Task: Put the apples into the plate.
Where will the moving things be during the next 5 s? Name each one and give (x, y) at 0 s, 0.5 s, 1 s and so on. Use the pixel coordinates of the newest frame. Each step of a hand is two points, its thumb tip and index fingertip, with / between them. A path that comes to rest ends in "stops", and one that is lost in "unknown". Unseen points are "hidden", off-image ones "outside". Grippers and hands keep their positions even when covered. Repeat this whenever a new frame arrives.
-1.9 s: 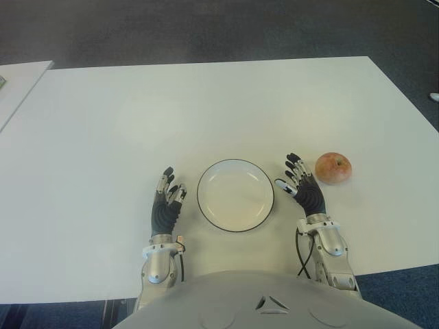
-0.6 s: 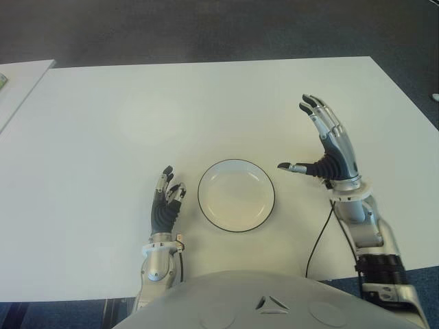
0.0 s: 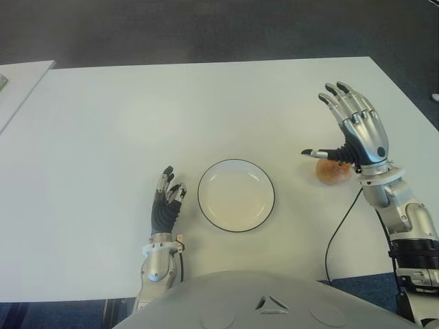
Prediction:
right robot hand: (301, 153)/(319, 95) (314, 156)/(333, 103) (324, 159)/(344, 110) (322, 164)/(342, 118) (320, 169)/(339, 125) (315, 173)/(333, 131) (307, 175)/(323, 135) (303, 173)/(319, 136) (301, 171)/(320, 134) (302, 170)/(321, 134) (304, 170)/(322, 143)

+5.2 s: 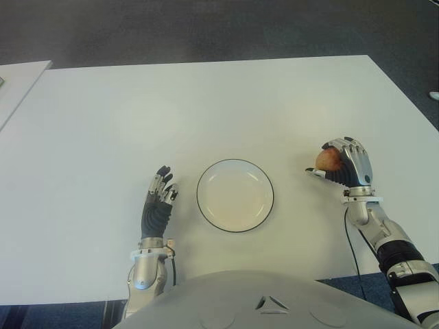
red apple: (333, 162) (333, 160) (329, 155) (324, 151) (315, 147) (288, 151) (261, 162) (238, 193) (226, 210) (221, 204) (217, 199)
left robot hand: (176, 185)/(165, 167) (175, 184)/(165, 165) (176, 184)/(165, 165) (176, 184)/(166, 165) (177, 184)/(166, 165) (180, 183)/(169, 165) (183, 183)/(173, 164) (188, 184)/(176, 165) (189, 184)/(177, 165) stops
right robot hand: (305, 170)/(322, 147) (305, 167)/(324, 145) (301, 165)/(319, 141) (297, 163)/(314, 137) (289, 162)/(305, 133) (265, 168)/(277, 137) (244, 175)/(251, 142) (234, 184)/(237, 151) (233, 188)/(233, 157) stops

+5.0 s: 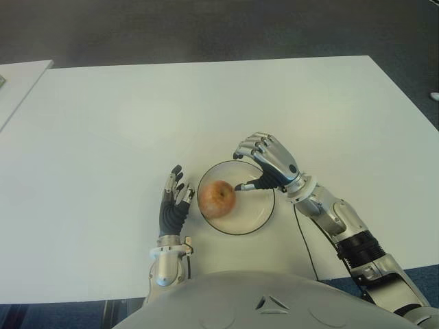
red apple: (217, 199) (225, 209) (228, 208) (225, 203) (220, 197) (215, 193) stops
left robot hand: (191, 185)/(179, 165) (191, 185)/(179, 165) (191, 184)/(178, 165) (187, 184)/(175, 165) (182, 185)/(170, 166) (178, 185)/(166, 167) (176, 184)/(165, 167) stops
right robot hand: (235, 188)/(235, 158) (245, 179)/(248, 143) (260, 162)/(260, 118) (271, 162)/(269, 123) (280, 167)/(277, 134) (288, 171)/(286, 143) (288, 167)/(296, 141) (281, 168)/(294, 142) (279, 171)/(292, 145) (277, 174)/(290, 148) (276, 177)/(289, 150)

